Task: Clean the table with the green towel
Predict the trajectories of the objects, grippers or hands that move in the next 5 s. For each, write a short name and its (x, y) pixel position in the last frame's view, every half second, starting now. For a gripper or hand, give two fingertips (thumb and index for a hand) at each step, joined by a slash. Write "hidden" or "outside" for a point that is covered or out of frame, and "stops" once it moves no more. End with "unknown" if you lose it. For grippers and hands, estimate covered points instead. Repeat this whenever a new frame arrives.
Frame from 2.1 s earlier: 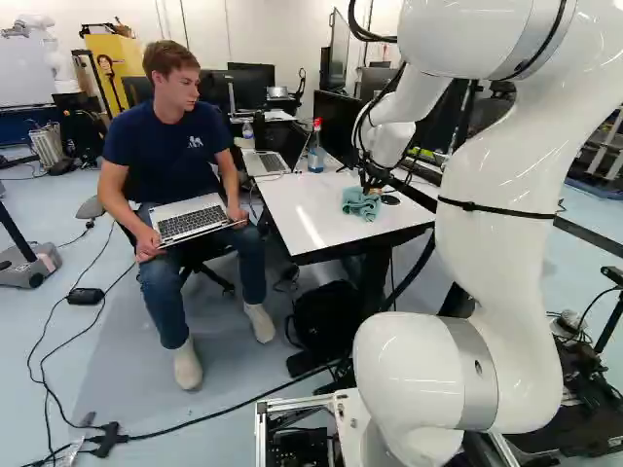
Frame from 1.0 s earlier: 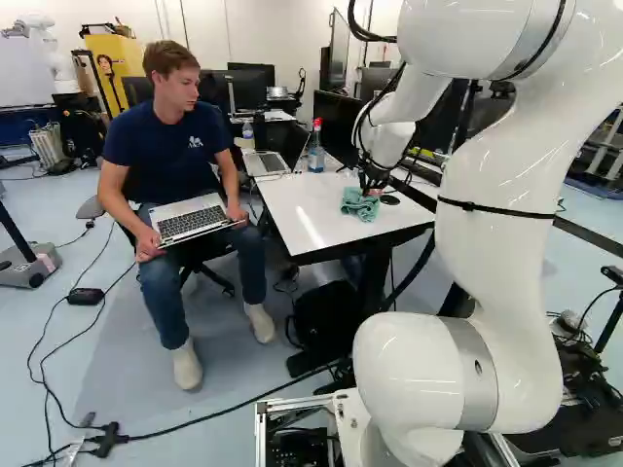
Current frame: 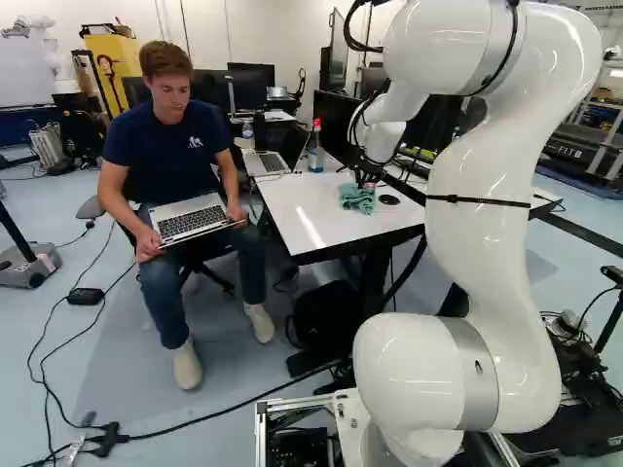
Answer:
green towel: (357, 197) (355, 196) (354, 198) (355, 203) (354, 208) (351, 211) (351, 210) (350, 209) (346, 203) (342, 196) (336, 190)
hand on the left: (159, 242)/(165, 251) (159, 242)/(165, 251) (159, 242)/(165, 251) (159, 242)/(165, 251) (159, 242)/(165, 251) (159, 242)/(165, 251) (159, 242)/(165, 251) (159, 242)/(165, 251) (176, 222)/(180, 230) (194, 202)/(194, 209) (193, 200)/(193, 206)
robot's right gripper: (359, 191)/(360, 192) (357, 189)/(358, 190) (356, 191)/(358, 192) (358, 197)/(359, 198) (359, 204)/(361, 204) (350, 206)/(352, 206) (351, 198)/(352, 198) (352, 190)/(353, 191) (348, 185)/(349, 185) (341, 179)/(342, 179) (333, 174)/(334, 174)

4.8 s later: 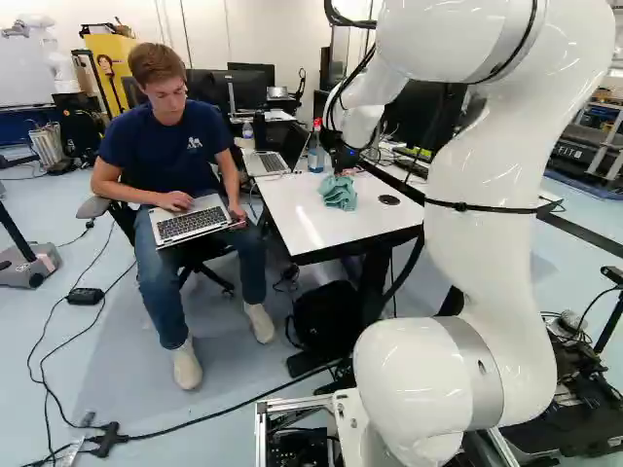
green towel: (338, 192) (333, 188) (330, 186) (329, 189) (329, 189) (329, 188) (327, 186) (325, 184) (324, 185) (325, 190) (327, 191)
robot's right gripper: (335, 176)/(336, 176) (328, 171)/(329, 171) (326, 174)/(327, 174) (326, 180)/(327, 180) (325, 182)/(326, 182) (325, 184)/(326, 185) (323, 181)/(324, 181) (319, 176)/(320, 177) (318, 179)/(319, 179) (319, 184)/(320, 184) (327, 187)/(328, 187)

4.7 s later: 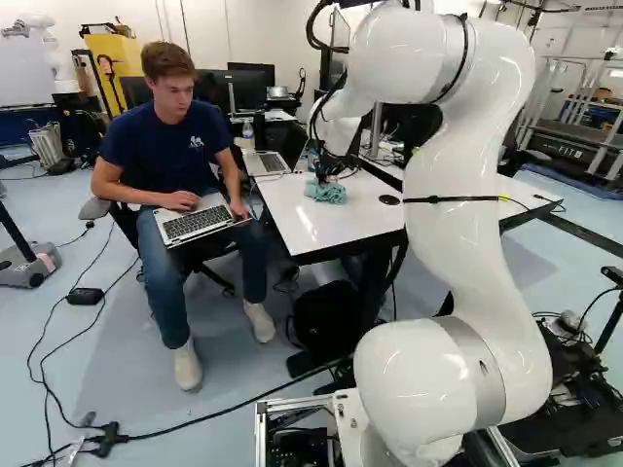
green towel: (326, 192) (327, 190) (328, 189) (329, 189) (331, 194) (333, 199) stops

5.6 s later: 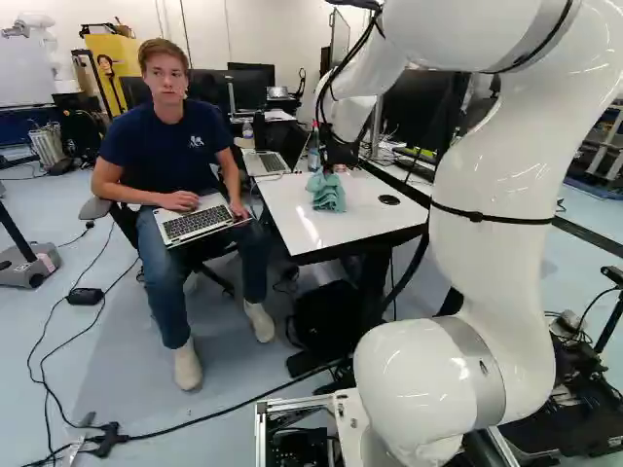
robot's right gripper: (324, 174)/(325, 174) (328, 170)/(329, 170) (327, 166)/(328, 166) (325, 168)/(326, 168) (325, 176)/(326, 177) (324, 179)/(325, 179) (323, 183)/(324, 184) (324, 183)/(325, 184) (322, 179)/(323, 179) (315, 179)/(316, 179) (312, 184)/(313, 184)

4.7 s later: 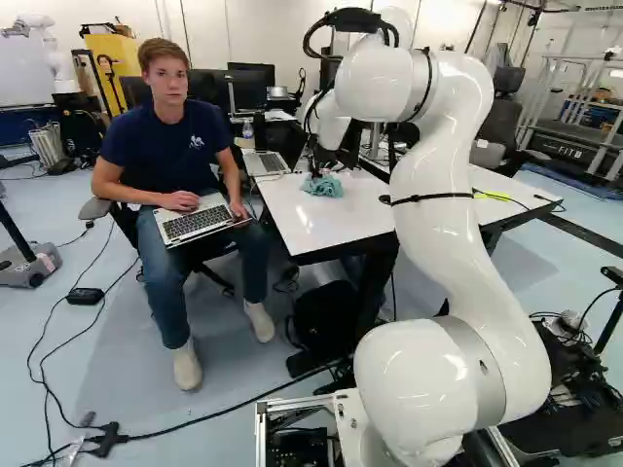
green towel: (322, 186) (324, 190) (330, 193) (334, 190) (330, 189) (326, 188) (323, 192) (318, 195) (321, 201) (327, 206) (328, 205)
robot's right gripper: (313, 181)/(314, 181) (314, 186)/(315, 186) (326, 188)/(327, 188) (330, 184)/(331, 184) (324, 179)/(325, 179) (317, 182)/(318, 182) (313, 185)/(314, 185) (310, 183)/(312, 183) (313, 189)/(315, 189) (322, 192)/(323, 192) (322, 192)/(323, 192)

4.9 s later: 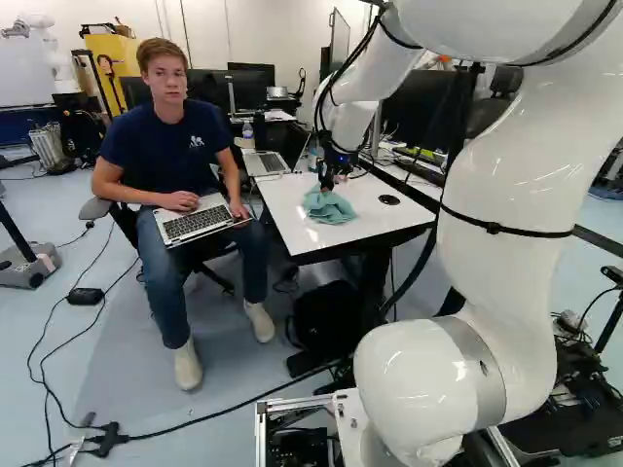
green towel: (328, 206) (328, 202) (329, 198) (330, 193) (329, 190) (328, 188) (328, 189) (327, 186) (321, 185) (325, 188) (331, 189)
robot's right gripper: (322, 192)/(323, 192) (324, 189)/(325, 189) (327, 184)/(328, 184) (328, 179)/(329, 179) (326, 174)/(327, 175) (325, 178)/(326, 179) (324, 184)/(325, 185) (323, 181)/(324, 182) (314, 180)/(315, 180) (318, 184)/(319, 185) (329, 185)/(330, 186)

